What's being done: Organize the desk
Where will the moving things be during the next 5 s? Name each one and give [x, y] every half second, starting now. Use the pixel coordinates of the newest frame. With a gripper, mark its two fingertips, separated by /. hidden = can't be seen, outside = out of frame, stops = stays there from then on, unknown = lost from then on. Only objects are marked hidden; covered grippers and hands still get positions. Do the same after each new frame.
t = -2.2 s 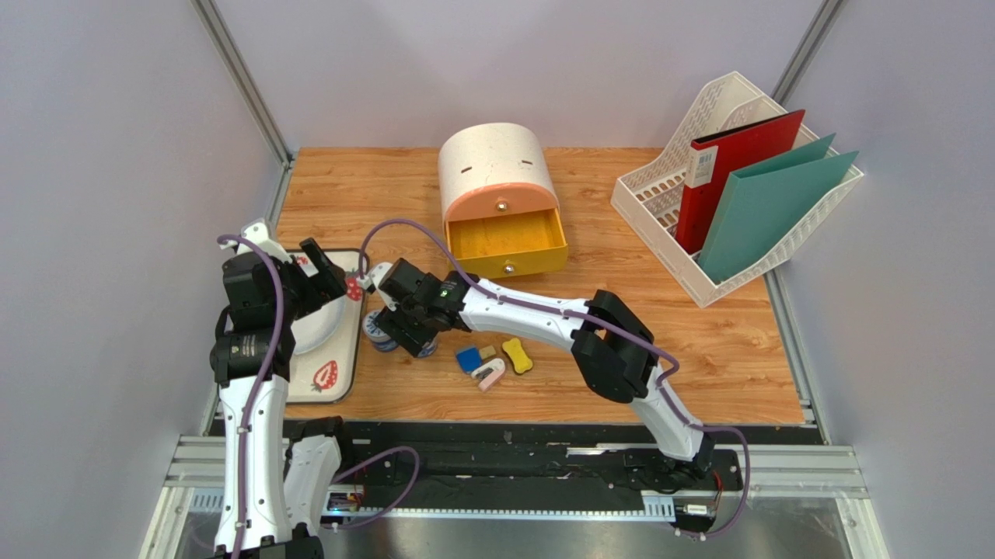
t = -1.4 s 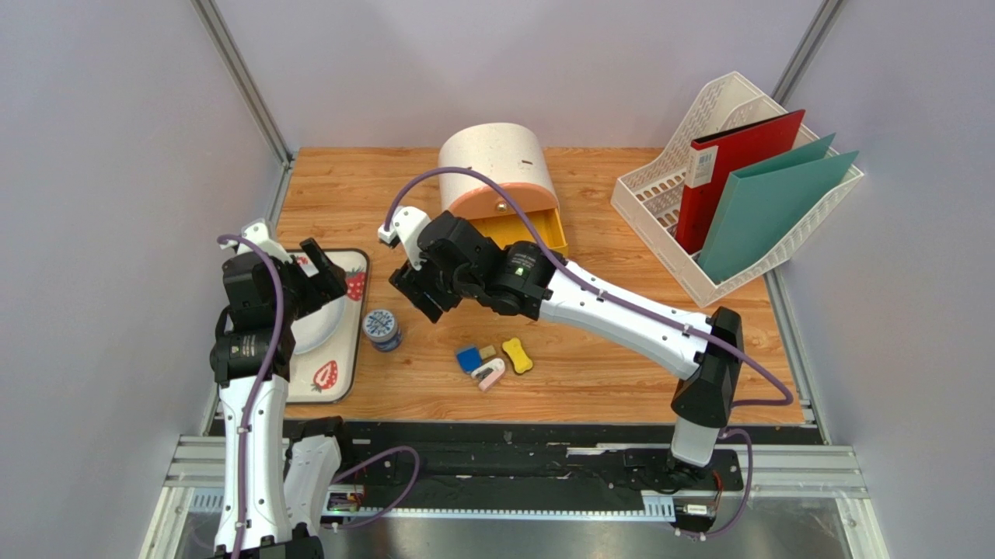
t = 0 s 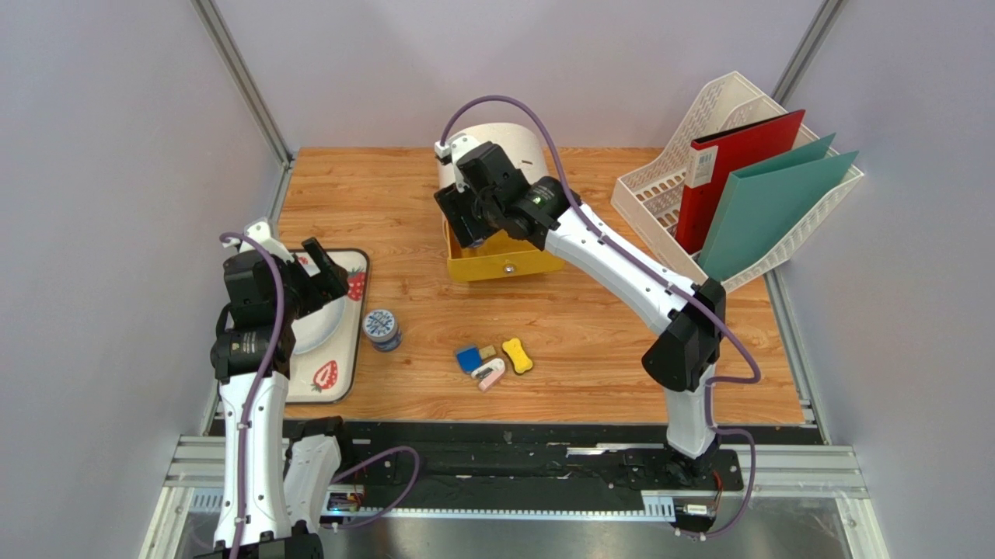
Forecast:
robot's left gripper: [302, 291]/[343, 271] [303, 290]/[344, 270] [305, 290]/[345, 270] [304, 290]/[345, 270] [305, 290]/[345, 270] [305, 290]/[345, 270] [304, 290]/[344, 270] [291, 291]/[333, 269] [269, 305]/[310, 276] stops
robot's right gripper: [460, 230]/[487, 213] [462, 239]/[489, 223] [462, 245]/[488, 229] [463, 243]/[489, 228] [462, 243]/[488, 228] [459, 240]/[490, 222] [461, 238]/[492, 218] [431, 279]/[457, 249] [402, 331]/[425, 305] [374, 332]/[400, 303] [369, 331]/[396, 303]

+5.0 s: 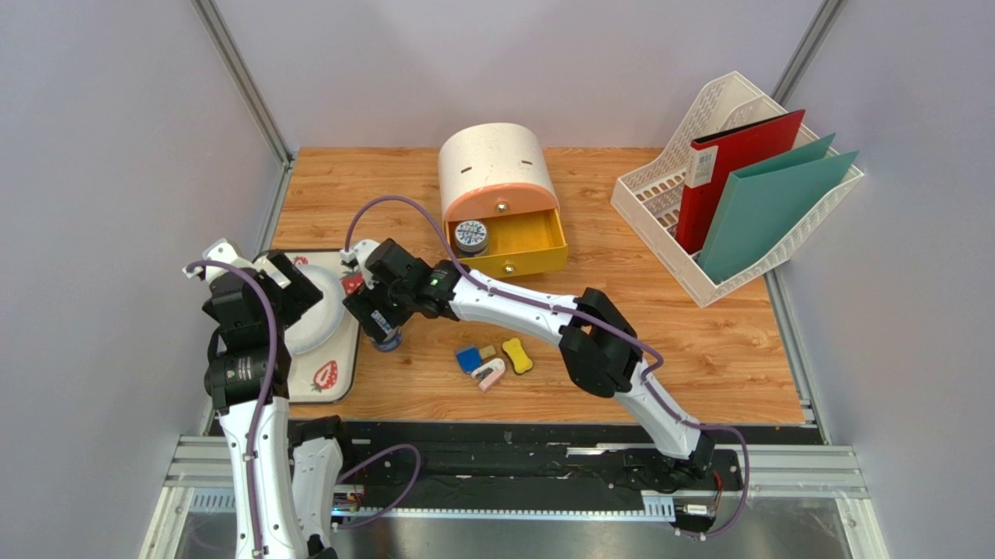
blue-and-white lidded jar: [384, 331] [384, 331] [384, 331] [385, 331] [387, 331] [388, 331] [395, 331] [406, 332] hidden hidden [520, 224]
robot's left gripper: [264, 310]/[304, 279] [264, 311]/[304, 280] [264, 310]/[304, 280] [266, 310]/[306, 279] [266, 310]/[307, 279] [266, 310]/[307, 279] [267, 309]/[307, 279] [267, 307]/[308, 277] [272, 303]/[313, 274] [278, 299]/[318, 272] [284, 296]/[324, 270]
robot's right gripper: [369, 331]/[397, 303] [365, 336]/[392, 307] [371, 330]/[393, 308] [378, 338]/[403, 312] [372, 333]/[399, 305] [372, 333]/[395, 308] [381, 335]/[402, 313] [391, 318]/[413, 294] [421, 276]/[448, 254] [481, 219]/[512, 204] [502, 212]/[534, 202]

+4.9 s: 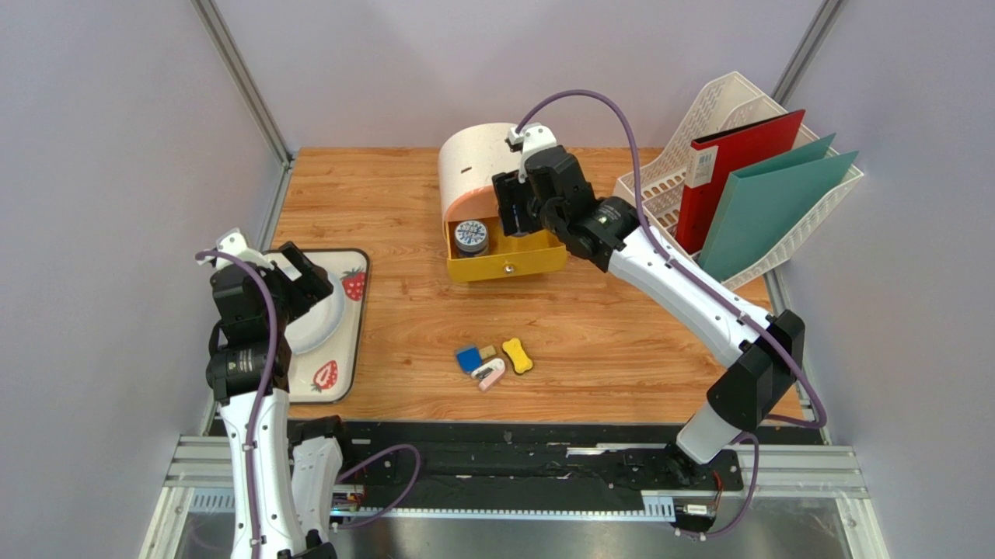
blue-and-white lidded jar: [521, 222] [516, 231] [513, 234] hidden hidden hidden [505, 236] stops
robot's left gripper: [282, 296]/[322, 270] [290, 294]/[330, 270] [292, 293]/[331, 269] [292, 293]/[332, 269] [292, 293]/[332, 269] [292, 293]/[332, 269] [292, 293]/[332, 269] [292, 293]/[332, 269] [306, 288]/[345, 268] [313, 287]/[351, 269] [315, 285]/[353, 268]
robot's right gripper: [503, 212]/[535, 201] [502, 221]/[534, 211] [500, 224]/[531, 215] [497, 234]/[527, 227] [492, 237]/[522, 229] [491, 235]/[521, 227] [485, 232]/[524, 222] [494, 216]/[535, 206] [516, 280]/[555, 268] [514, 339]/[550, 327] [495, 386]/[519, 356]

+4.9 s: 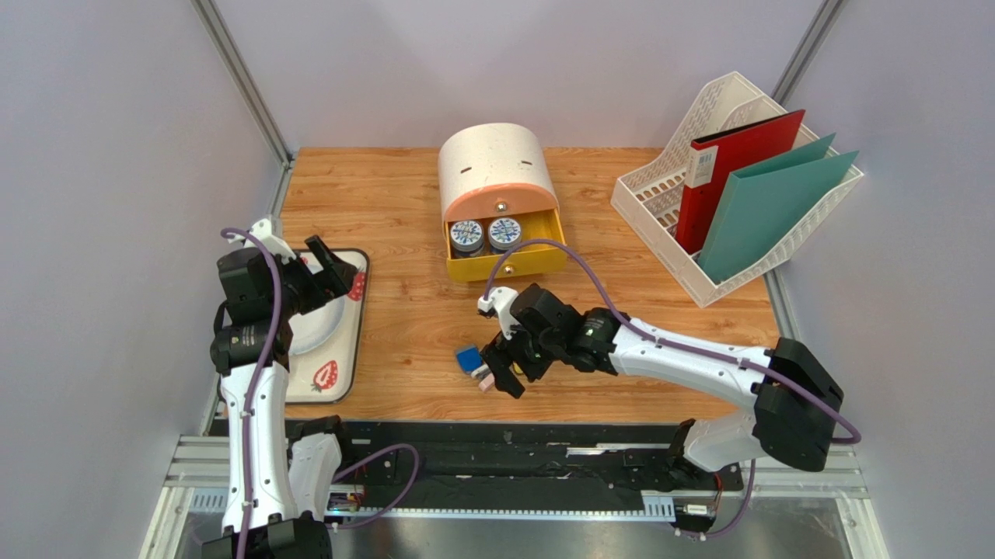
robot's right gripper: [498, 387]/[522, 356] [469, 381]/[495, 353] [454, 366]/[483, 343] [451, 371]/[477, 352] [450, 371]/[475, 353] [453, 371]/[474, 354] [452, 370]/[474, 353] [458, 340]/[498, 324] [487, 360]/[527, 358] [478, 362]/[517, 365] [475, 366]/[510, 372]

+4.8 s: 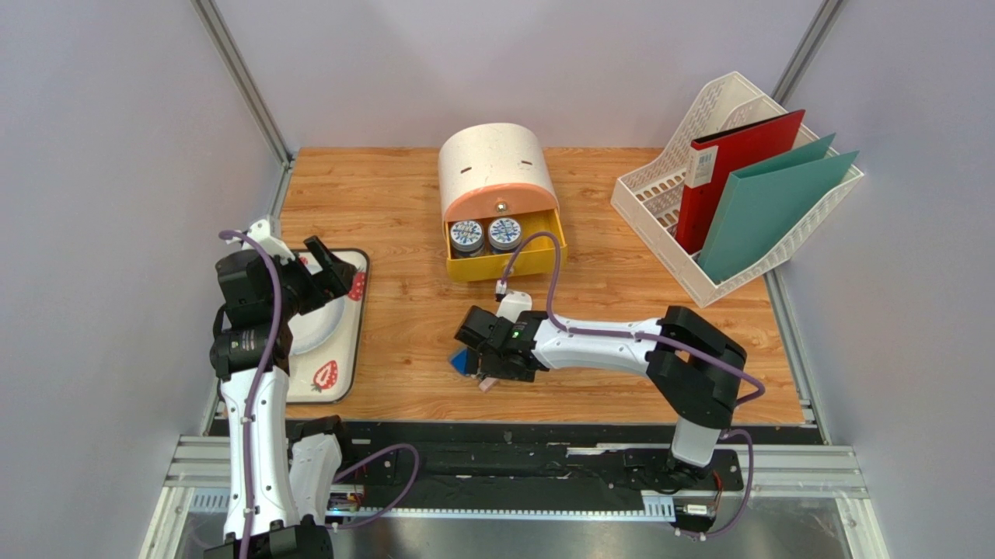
robot's right gripper: [476, 367]/[513, 372] [476, 366]/[506, 371] [469, 375]/[502, 360] [480, 392]/[502, 366] [482, 396]/[502, 371] [488, 387]/[499, 374] [481, 359]/[493, 347] [507, 294]/[522, 285] [538, 243]/[555, 238] [535, 238]/[551, 234] [528, 227]/[544, 224]

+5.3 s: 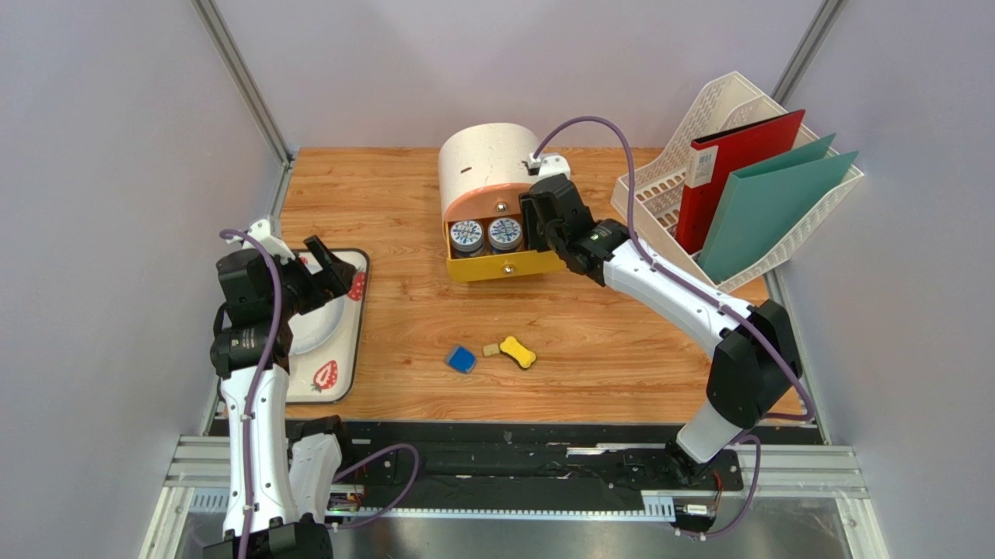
robot's left gripper: [314, 285]/[352, 267] [314, 285]/[352, 267] [315, 285]/[353, 268] [317, 284]/[354, 267] [319, 284]/[357, 267] [320, 284]/[357, 267] [320, 284]/[357, 267] [321, 284]/[358, 267] [370, 216]/[406, 211] [417, 161]/[450, 151] [433, 160]/[465, 151]
robot's right gripper: [528, 230]/[543, 227] [529, 234]/[550, 231] [525, 226]/[552, 223] [521, 262]/[546, 262] [505, 273]/[529, 276] [502, 271]/[522, 273] [503, 268]/[514, 269] [502, 254]/[513, 256] stops

